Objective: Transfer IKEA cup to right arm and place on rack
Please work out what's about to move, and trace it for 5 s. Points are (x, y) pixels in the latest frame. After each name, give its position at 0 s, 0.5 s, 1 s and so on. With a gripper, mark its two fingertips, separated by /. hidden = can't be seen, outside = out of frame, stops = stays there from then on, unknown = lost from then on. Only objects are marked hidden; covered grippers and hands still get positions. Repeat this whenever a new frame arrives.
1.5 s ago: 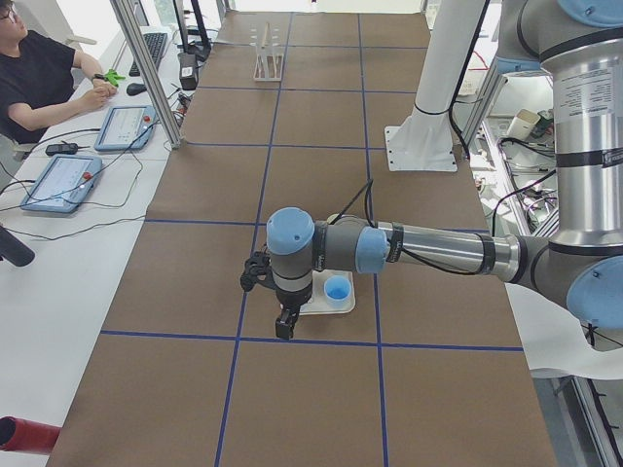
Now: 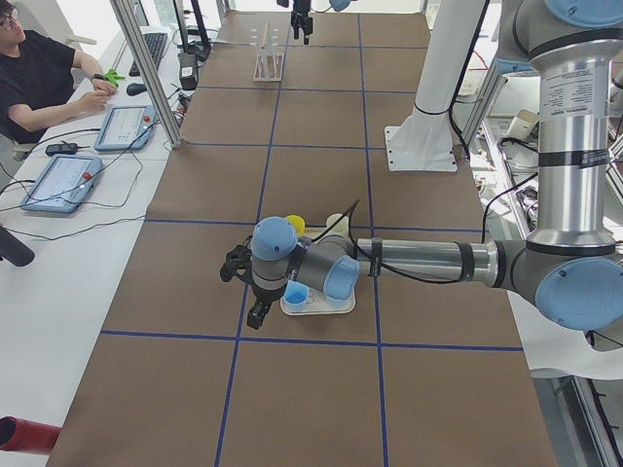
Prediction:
robot's left gripper: (260, 323)/(276, 294) (282, 329)/(292, 299) (293, 318)/(301, 289) (294, 315)/(300, 294) (292, 309)/(292, 309) (290, 299)/(290, 298) (284, 287)/(284, 287) (273, 248)/(273, 247) (272, 187)/(272, 186) (286, 149)/(286, 149) (294, 123)/(294, 123)
robot's right gripper: (307, 44)/(298, 39) (308, 45)/(299, 40) (308, 45)/(299, 40) (308, 45)/(299, 40) (308, 44)/(299, 39) (307, 45)/(297, 40) (305, 53)/(293, 49) (304, 66)/(289, 64) (308, 80)/(291, 78) (318, 92)/(299, 90) (325, 98)/(305, 97)

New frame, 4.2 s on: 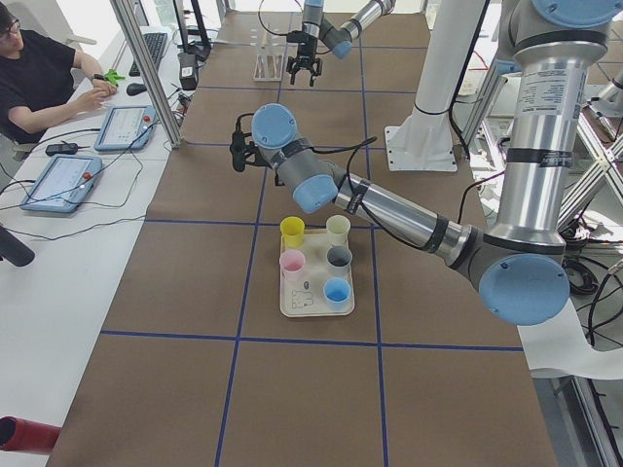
robot's left gripper: (281, 170)/(281, 169) (288, 136)/(288, 135) (300, 117)/(300, 116) (311, 104)/(311, 103) (318, 104)/(318, 104) (321, 107)/(321, 106) (321, 108)/(321, 108) (322, 109)/(322, 109) (322, 109)/(322, 108) (323, 117)/(318, 98) (310, 127)/(304, 101)
robot's right gripper: (311, 85)/(294, 83) (322, 96)/(303, 94) (327, 98)/(307, 97) (328, 100)/(307, 98) (332, 103)/(310, 100) (333, 103)/(311, 100) (336, 104)/(314, 101) (337, 104)/(315, 102) (334, 105)/(318, 103) (333, 104)/(317, 102) (320, 101)/(305, 98)

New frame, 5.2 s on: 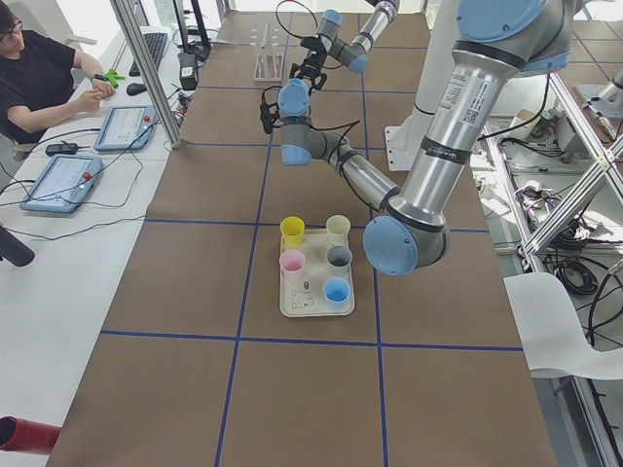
light blue cup: hidden hidden hidden (244, 9) (245, 15) (246, 21) (250, 27) (252, 32) (253, 35) stops
robot's left gripper: (299, 136)/(295, 111) (269, 158)/(273, 133) (252, 195)/(264, 173) (252, 209)/(265, 186) (256, 219)/(269, 196) stops
robot's right gripper: (309, 97)/(294, 92) (283, 77)/(270, 69) (262, 37)/(249, 29) (246, 2)/(236, 2) (244, 3)/(235, 6) (247, 11)/(238, 14) (251, 16)/(243, 20) (253, 20)/(245, 24) (254, 23)/(246, 28) stops

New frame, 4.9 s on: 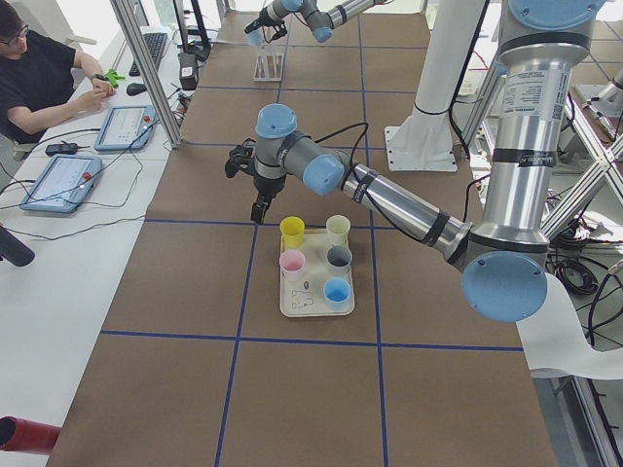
pink cup: (292, 265) (292, 265) (292, 265) (292, 265) (292, 265) (292, 265) (292, 265) (292, 265) (292, 265) (290, 257) (281, 229)
robot's left gripper: (260, 222)/(272, 198) (260, 222)/(272, 198) (260, 222)/(272, 198) (259, 223)/(272, 199) (263, 242)/(276, 217) (264, 269)/(274, 243) (275, 279)/(282, 253) (285, 282)/(289, 266) (289, 277)/(291, 271) (293, 271)/(293, 270) (282, 254)/(282, 253)
robot's right gripper: (256, 26)/(247, 31) (258, 26)/(247, 33) (253, 25)/(242, 30) (258, 36)/(243, 31) (269, 46)/(252, 34) (282, 52)/(266, 41) (293, 61)/(277, 53) (295, 63)/(279, 55) (295, 65)/(280, 57) (297, 67)/(281, 59) (302, 78)/(285, 70)

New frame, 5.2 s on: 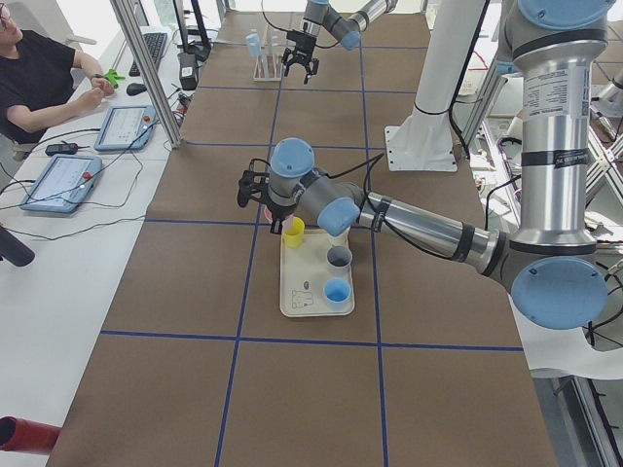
robot's left gripper: (277, 225)/(277, 225) (278, 164)/(279, 164) (295, 122)/(295, 121) (308, 97)/(308, 96) (316, 95)/(316, 95) stops
robot's right gripper: (305, 83)/(287, 76) (311, 90)/(292, 84) (318, 94)/(298, 89) (325, 95)/(304, 91) (328, 97)/(307, 93) stops

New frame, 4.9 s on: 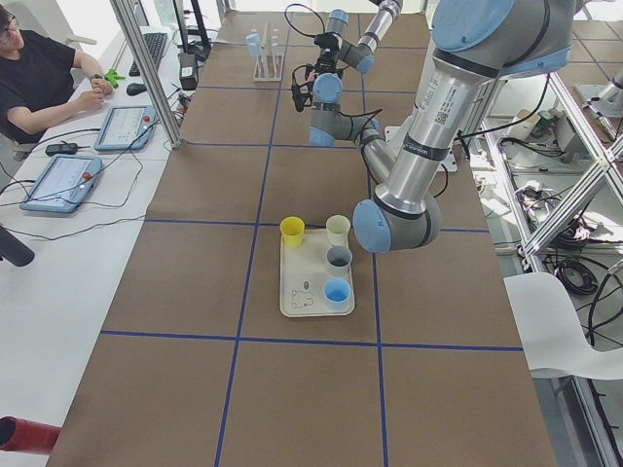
pink cup: hidden hidden hidden hidden hidden hidden (256, 38) (246, 23) (243, 19) (246, 27) (247, 32)
robot's left gripper: (320, 95)/(320, 95) (320, 96)/(320, 95) (320, 101)/(317, 86) (313, 116)/(308, 91) (296, 142)/(293, 117) (286, 173)/(290, 148) (274, 208)/(283, 183) (277, 210)/(286, 185) stops
robot's right gripper: (328, 93)/(311, 90) (327, 92)/(312, 90) (327, 92)/(312, 90) (322, 92)/(307, 89) (299, 81)/(285, 76) (276, 60)/(264, 53) (259, 33)/(246, 25) (244, 10)/(233, 8) (244, 9)/(234, 11) (246, 17)/(237, 20) (249, 25)/(240, 29)

